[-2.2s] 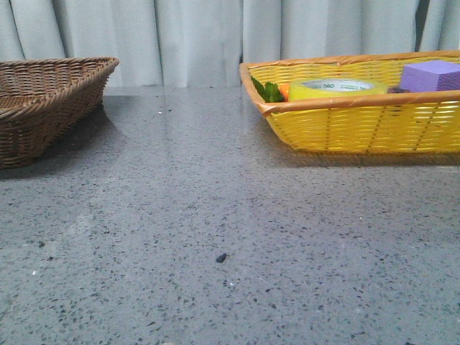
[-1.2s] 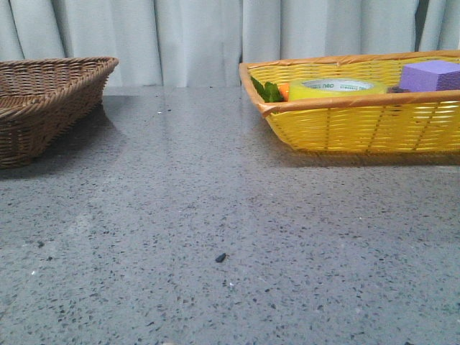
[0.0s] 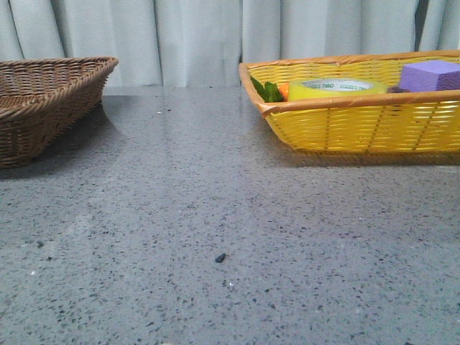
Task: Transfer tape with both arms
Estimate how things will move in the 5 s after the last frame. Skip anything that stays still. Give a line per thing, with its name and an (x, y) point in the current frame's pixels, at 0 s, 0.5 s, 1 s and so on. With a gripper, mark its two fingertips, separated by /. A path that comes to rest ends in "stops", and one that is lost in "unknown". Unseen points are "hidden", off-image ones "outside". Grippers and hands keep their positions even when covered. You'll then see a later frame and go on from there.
yellow tape roll: (338, 103) (338, 103) (338, 103) (338, 103) (338, 103) (338, 103) (338, 103) (341, 103) (352, 98) (305, 31) (187, 49)
right gripper: outside outside outside outside outside outside (327, 31)/(377, 35) (301, 90)/(339, 89) (300, 98)/(324, 98) (254, 26)/(272, 26) (131, 49)/(152, 48)

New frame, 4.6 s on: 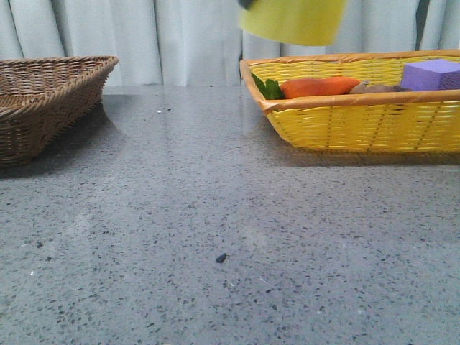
yellow tape roll: (293, 15) (161, 58) (147, 117) (146, 149) (149, 154) (149, 154) (149, 154) (149, 154) (150, 145) (151, 100) (153, 55)
left gripper: outside outside outside outside outside outside outside (164, 93)/(125, 81) (191, 122)/(154, 108) (195, 95)/(165, 82) (198, 68)/(175, 55)
right gripper: (242, 9)/(260, 9) (103, 60)/(125, 58) (103, 81)/(138, 76) (109, 42)/(150, 37) outside outside outside outside outside outside outside

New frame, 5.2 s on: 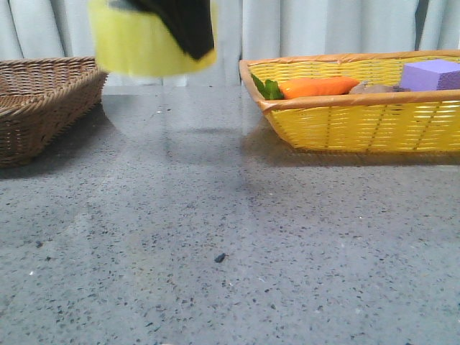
yellow tape roll: (153, 37) hidden (1, 24) (2, 93) (2, 96) stops
left gripper: (200, 58)/(180, 45) outside (17, 30)/(5, 24) (37, 90)/(21, 83) (27, 65)/(11, 58) (18, 41)/(2, 34) outside outside outside outside outside

